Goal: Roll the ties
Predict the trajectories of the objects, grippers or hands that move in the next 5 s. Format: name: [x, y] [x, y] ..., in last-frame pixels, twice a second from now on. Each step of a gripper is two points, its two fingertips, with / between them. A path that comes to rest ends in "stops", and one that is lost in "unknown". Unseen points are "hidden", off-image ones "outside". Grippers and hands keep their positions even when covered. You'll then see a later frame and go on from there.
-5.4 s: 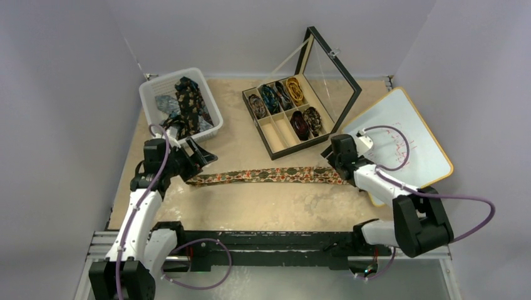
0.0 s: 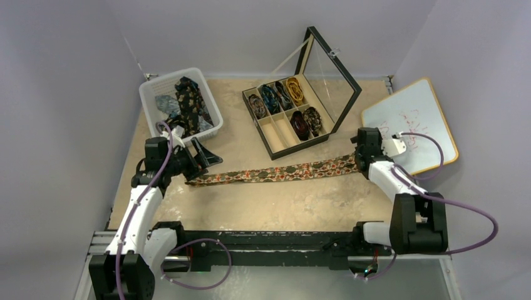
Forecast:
robot's left gripper: [208, 169]/[221, 159] [208, 169]/[221, 159] [208, 169]/[221, 159] [208, 169]/[222, 159] [208, 169]/[221, 158] [206, 169]/[219, 158] [192, 180]/[208, 163] [179, 189]/[195, 171] [186, 187]/[197, 174] [190, 184]/[195, 179] [192, 180]/[193, 179]
robot's right gripper: [361, 141]/[371, 161] [359, 146]/[369, 166] [362, 152]/[372, 173] [361, 147]/[373, 166] [358, 133]/[372, 151] [357, 131]/[370, 149] [313, 152]/[326, 161] [240, 162]/[251, 150] [233, 173]/[240, 159] [244, 174]/[256, 163] [253, 185]/[265, 179]

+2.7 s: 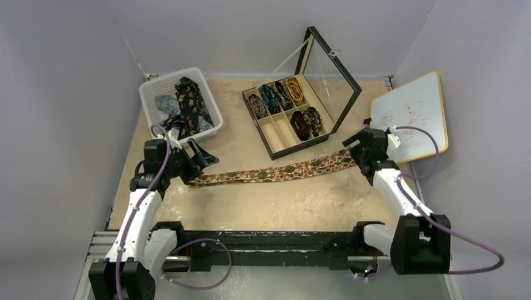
floral patterned tie: [286, 172] [286, 172] [286, 172] [286, 173] [286, 174] [287, 181] [289, 185] [290, 189] [298, 197] [302, 202] [302, 204]
robot's left gripper: [203, 171]/[218, 159] [185, 182]/[201, 165] [181, 189]/[196, 173] [187, 186]/[196, 176] [191, 182]/[193, 181] [192, 180]/[193, 179] [194, 178]/[195, 177] [196, 177]/[197, 176] [209, 175]/[210, 174] [213, 182]/[216, 179] [198, 186]/[208, 176]
robot's right gripper: [346, 141]/[358, 158] [287, 157]/[300, 157] [233, 170]/[240, 156] [238, 173]/[248, 160] [246, 174]/[258, 165] [256, 190]/[269, 184] [311, 150]/[329, 157] [318, 148]/[332, 159] [342, 155]/[352, 172] [344, 143]/[356, 156] [272, 179]/[285, 171]

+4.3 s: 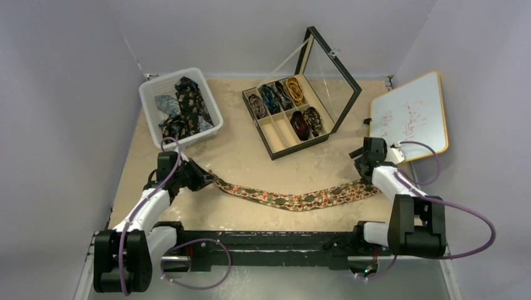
robot's left gripper: [215, 178]/[216, 177] [202, 182]/[211, 173] [196, 183]/[207, 174] [198, 183]/[209, 173] [204, 182]/[212, 175] [208, 179]/[214, 175] [210, 178]/[211, 178] [200, 181]/[201, 180] [189, 188]/[201, 173] [182, 184]/[194, 167] [189, 189]/[200, 173]
robot's right gripper: [355, 157]/[365, 174] [309, 148]/[322, 153] [246, 198]/[257, 181] [233, 198]/[237, 182] [236, 194]/[239, 185] [237, 193]/[239, 186] [236, 195]/[240, 179] [220, 180]/[229, 174] [215, 185]/[218, 183] [206, 189]/[207, 188] [207, 183]/[211, 181]

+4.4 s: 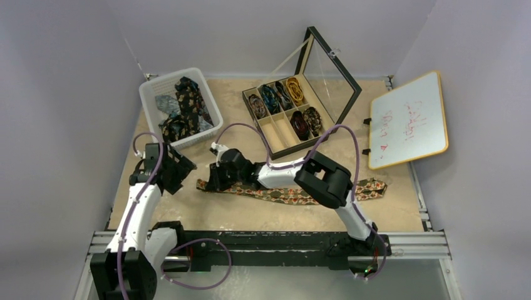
robot's left gripper: [182, 184]/[195, 167] [188, 188]/[199, 172] [192, 185]/[200, 175] [194, 183]/[200, 176] [198, 178]/[199, 177] [204, 173]/[205, 172] [216, 175]/[217, 175] [230, 180]/[231, 179] [237, 181]/[238, 180] [230, 184]/[241, 178] [209, 183]/[223, 173]
robot's right gripper: [207, 188]/[209, 188] [205, 187]/[208, 185] [224, 178]/[229, 176] [225, 187]/[229, 185] [227, 185]/[229, 185] [227, 184]/[229, 183] [229, 176]/[232, 175] [251, 161]/[254, 161] [249, 164]/[252, 164] [245, 175]/[251, 174] [240, 186]/[246, 186]

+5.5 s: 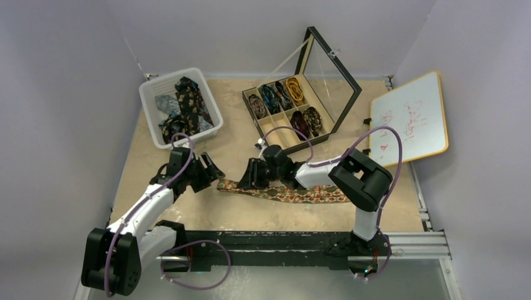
robot's left gripper: [211, 183]/[224, 174] [212, 185]/[223, 178] [214, 184]/[224, 177] [216, 185]/[223, 181] [219, 185]/[223, 182] [219, 187]/[223, 184] [217, 188]/[225, 183] [216, 188]/[226, 182] [218, 187]/[227, 183] [222, 186]/[227, 184] [223, 187]/[224, 187]

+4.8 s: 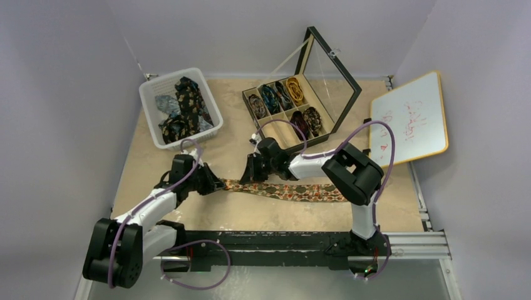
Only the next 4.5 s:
robot's left gripper: [224, 185]/[225, 185] [222, 198]/[223, 197] [213, 206]/[220, 200] [207, 207]/[222, 192] [207, 206]/[224, 191] [198, 205]/[213, 185] [192, 204]/[208, 183] [193, 205]/[210, 185] [199, 208]/[216, 189] [203, 207]/[220, 189]
robot's right gripper: [241, 181]/[242, 181] [238, 176]/[247, 173] [249, 170]/[264, 160] [260, 165]/[279, 162] [249, 188]/[261, 173] [227, 203]/[226, 178] [220, 212]/[214, 189] [218, 209]/[214, 194] [219, 206]/[217, 196] [224, 204]/[223, 182]

